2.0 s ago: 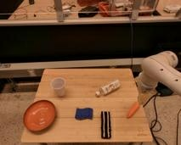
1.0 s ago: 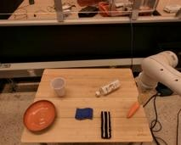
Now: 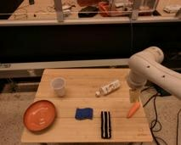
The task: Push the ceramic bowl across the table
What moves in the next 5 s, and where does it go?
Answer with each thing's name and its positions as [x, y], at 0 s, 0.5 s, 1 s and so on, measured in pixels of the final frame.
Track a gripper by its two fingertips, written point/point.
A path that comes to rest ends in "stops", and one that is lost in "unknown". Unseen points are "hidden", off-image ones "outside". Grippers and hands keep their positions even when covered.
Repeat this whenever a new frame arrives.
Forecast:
robot's right gripper: [131, 102]/[125, 82] [122, 100]/[114, 80] [107, 101]/[98, 81] [100, 101]/[90, 81] [90, 102]/[80, 83] [86, 103]/[74, 84] [81, 100]/[74, 89] [76, 97]/[75, 96] [72, 98]/[71, 97] [68, 99]/[67, 98] [65, 100]/[64, 99]

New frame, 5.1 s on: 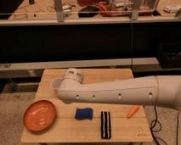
orange ceramic bowl: [40, 116] [40, 116] [40, 116] [40, 116] [40, 116] [40, 116] [40, 116] [40, 116] [40, 116] [40, 115] [43, 113]
robot's right gripper: [65, 100]/[64, 99] [62, 101]/[61, 99] [59, 102]/[58, 100] [56, 103]/[55, 102] [54, 105]/[53, 104] [51, 107]/[50, 106] [47, 108]/[46, 107] [45, 108]/[44, 107] [45, 108]/[44, 107] [47, 107]/[46, 106] [53, 106]/[52, 105]

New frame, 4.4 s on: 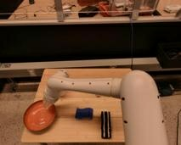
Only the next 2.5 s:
orange ceramic bowl: [40, 116] [42, 114] [45, 112] [51, 108] [59, 106] [66, 104]
robot's right gripper: [46, 107]/[45, 106] [51, 106]/[50, 105] [56, 104]/[56, 103] [64, 104]/[64, 103] [72, 103]/[71, 102] [78, 103]/[77, 102]

